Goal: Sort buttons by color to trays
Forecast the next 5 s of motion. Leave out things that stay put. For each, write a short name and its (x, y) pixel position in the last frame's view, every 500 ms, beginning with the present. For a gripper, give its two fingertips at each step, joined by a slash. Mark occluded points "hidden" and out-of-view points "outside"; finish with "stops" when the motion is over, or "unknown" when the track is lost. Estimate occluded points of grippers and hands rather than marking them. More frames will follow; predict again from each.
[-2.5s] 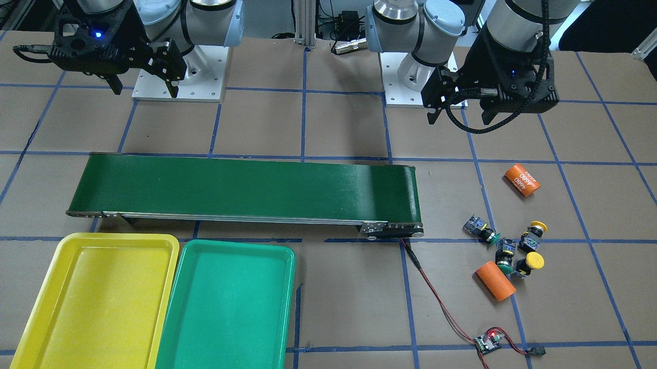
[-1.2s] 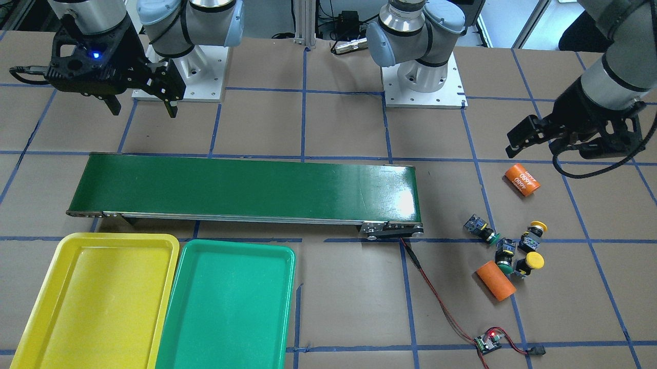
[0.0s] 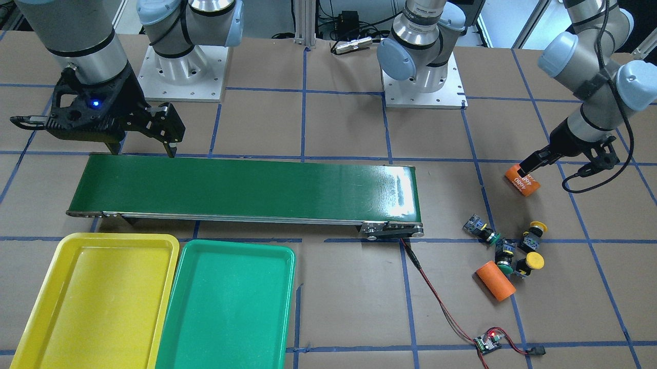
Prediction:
orange cylinder with white print: (523, 179) (527, 178) (531, 177) (508, 176) (459, 176) (418, 175) (393, 175) (377, 178) (367, 183) (357, 188) (348, 188)
robot's left gripper: (538, 166)/(514, 177) (533, 176)/(511, 186) (527, 179)/(515, 184) (548, 170)/(535, 177) (488, 168)/(476, 181) (415, 170)/(408, 186) (389, 168)/(383, 184) (389, 174)/(379, 198) (439, 181)/(420, 209) (514, 223)/(487, 243) (541, 271)/(511, 289)
robot's right gripper: (172, 153)/(120, 150) (172, 150)/(121, 148) (172, 150)/(120, 148) (171, 150)/(118, 147) (170, 150)/(117, 147) (170, 145)/(116, 142) (171, 116)/(118, 113) (174, 110)/(122, 108) (175, 107)/(123, 105) (175, 103)/(123, 100) (176, 101)/(124, 99)

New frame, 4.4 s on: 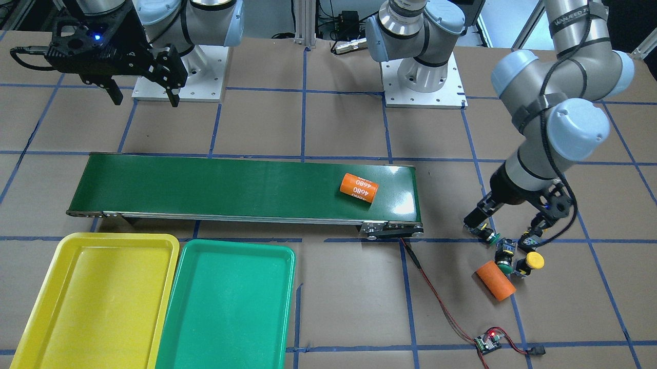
orange cylinder with white print: (358, 188) (349, 188) (340, 188) (331, 188) (322, 188) (313, 188) (304, 187) (295, 186) (287, 186) (279, 186) (269, 185)
plain orange cylinder: (495, 281) (495, 281) (495, 281) (495, 281) (490, 261) (483, 239) (409, 204) (395, 197) (386, 192) (378, 187) (369, 187)
robot's left gripper: (505, 214)/(479, 235) (542, 266)/(512, 285) (524, 283)/(493, 297) (509, 286)/(480, 297) (492, 280)/(479, 285) (474, 246)/(468, 251) (406, 207)/(403, 214) (379, 196)/(377, 203) (377, 190)/(375, 198) (377, 185)/(374, 201) (380, 178)/(374, 208)

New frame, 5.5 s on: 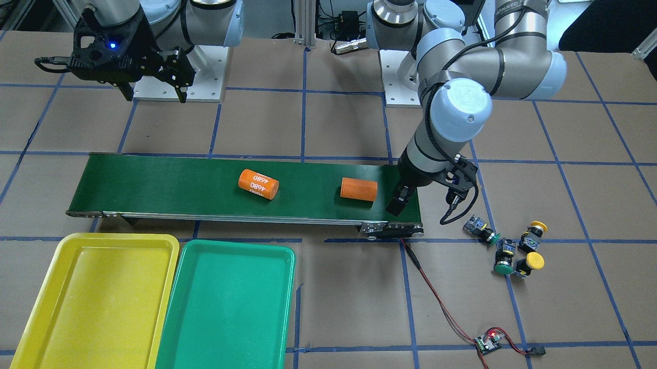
orange cylinder with white print: (259, 184) (250, 184) (241, 183) (232, 182) (222, 182) (212, 181) (205, 181) (197, 181) (189, 180) (179, 180) (170, 179)
plain orange cylinder: (359, 189) (350, 188) (341, 188) (332, 187) (323, 187) (313, 187) (306, 187) (298, 187) (290, 186) (280, 186) (271, 185)
green push button: (481, 230) (481, 230) (481, 230) (479, 228) (468, 222) (457, 216) (431, 209) (404, 202) (387, 197) (378, 195) (370, 193)
robot's left gripper: (404, 179)/(390, 209) (483, 183)/(463, 208) (507, 211)/(487, 232) (486, 222)/(466, 240) (484, 222)/(472, 232) (457, 211)/(446, 215) (416, 190)/(403, 190) (405, 191)/(388, 190) (456, 193)/(417, 193) (538, 225)/(499, 219) (557, 261)/(518, 249)

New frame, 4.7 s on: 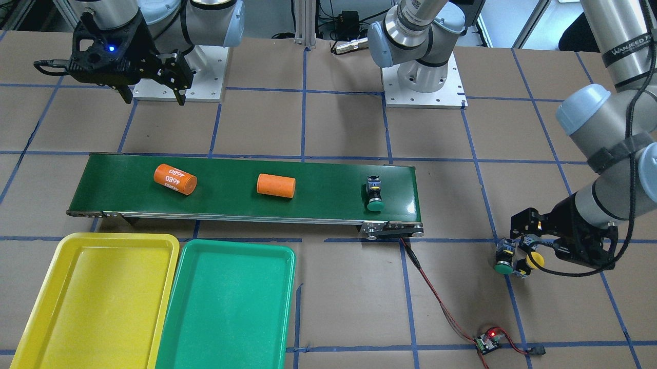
orange cylinder with white print: (176, 179) (166, 179) (157, 179) (149, 178) (140, 178) (132, 177) (124, 176) (119, 176) (110, 176) (101, 175) (91, 174)
plain orange cylinder: (276, 186) (267, 185) (259, 185) (250, 184) (242, 184) (234, 184) (227, 183) (221, 183) (212, 183) (203, 183) (193, 182)
green push button: (375, 194) (366, 193) (357, 193) (349, 193) (340, 193) (332, 192) (325, 192) (319, 192) (311, 191) (302, 191) (293, 191)
yellow push button: (529, 264) (529, 264) (529, 264) (517, 249) (493, 219) (447, 197) (396, 184) (398, 184) (387, 186) (372, 188) (358, 190)
robot's left gripper: (549, 243)/(510, 233) (556, 266)/(518, 254) (543, 266)/(511, 257) (534, 261)/(518, 257) (523, 226)/(506, 223) (442, 183)/(425, 184) (407, 181)/(390, 183) (410, 182)/(393, 185) (395, 181)/(374, 186) (404, 185)/(366, 193) (499, 208)/(460, 211)

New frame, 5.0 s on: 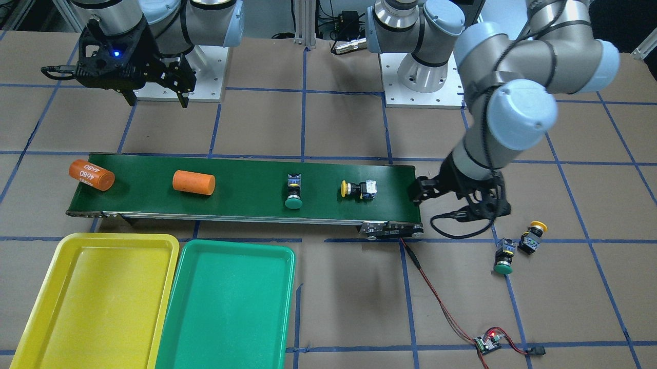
orange cylinder with white print: (91, 174) (79, 173) (67, 169) (55, 164) stops
plain orange cylinder: (194, 182) (182, 182) (172, 181) (163, 180) (155, 180) (148, 180) (139, 180) (129, 180) (120, 179) (110, 178) (102, 178)
green push button: (294, 191) (282, 191) (272, 190) (263, 190) (256, 190) (248, 190) (239, 190) (229, 190) (220, 191) (211, 222) (216, 264)
yellow push button: (358, 190) (347, 189) (338, 189) (329, 189) (322, 188) (315, 188) (306, 188) (297, 188) (289, 188) (278, 187) (271, 187)
green push button: (504, 256) (504, 256) (504, 256) (504, 256) (508, 252) (510, 248) (467, 231) (424, 214) (381, 197) (373, 193) (365, 193)
robot's left gripper: (494, 206)/(455, 210) (551, 240)/(513, 234) (539, 254)/(503, 244) (526, 253)/(491, 243) (511, 254)/(498, 250) (506, 237)/(492, 234) (429, 217)/(414, 216) (391, 199)/(378, 199) (386, 186)/(372, 186) (410, 186)/(375, 188) (478, 197)/(439, 197)
robot's right gripper: (185, 104)/(137, 102) (185, 104)/(138, 103) (185, 108)/(137, 106) (190, 122)/(143, 121) (214, 149)/(171, 148) (244, 173)/(204, 169) (252, 176)/(215, 172) (244, 183)/(216, 179) (225, 190)/(211, 188) (220, 225)/(205, 224) (219, 268)/(204, 266)

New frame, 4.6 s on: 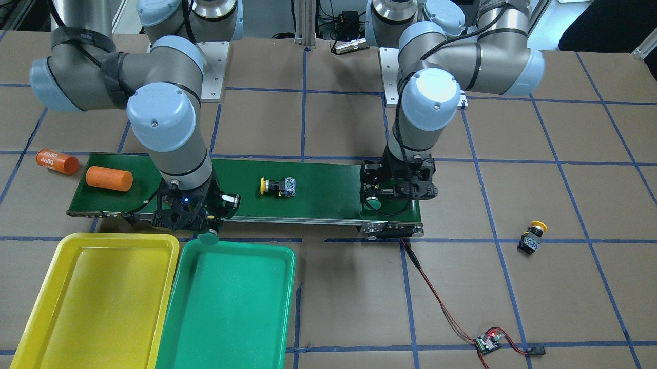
orange cylinder with white print: (57, 160) (57, 160) (57, 160) (57, 160) (61, 154) (66, 144) (72, 131) (78, 121) (84, 111) hidden hidden
plain orange cylinder: (109, 178) (101, 178) (91, 178) (80, 177) (64, 178) (45, 183) (33, 193) (26, 199) (19, 205) stops
green push button: (209, 227) (217, 270) (220, 286) stops
yellow push button: (277, 187) (270, 187) (261, 186) (251, 186) (242, 186) (234, 186) (225, 185) (217, 185) (210, 185) (189, 197) (164, 215)
green push button: (373, 193) (364, 193) (354, 192) (345, 192) (336, 192) (328, 191) (320, 191) (312, 191) (305, 191) (297, 190) (288, 190)
yellow push button: (533, 237) (533, 237) (533, 237) (533, 237) (533, 237) (527, 232) (492, 218) (442, 205) (391, 192) (370, 188) (361, 186)
robot's left gripper: (418, 186)/(381, 188) (490, 199)/(451, 199) (543, 233)/(506, 228) (545, 249)/(511, 240) (547, 249)/(519, 241) (534, 241)/(518, 237) (482, 224)/(466, 223) (407, 201)/(390, 203) (382, 190)/(366, 192) (395, 194)/(363, 198) (419, 161)/(375, 163)
robot's right gripper: (219, 233)/(204, 231) (219, 269)/(203, 267) (223, 257)/(181, 249) (218, 217)/(189, 192) (216, 191)/(200, 161) (225, 188)/(213, 157) (227, 193)/(216, 162) (226, 200)/(215, 169) (224, 194)/(216, 174) (218, 196)/(210, 181) (188, 207)/(174, 195)

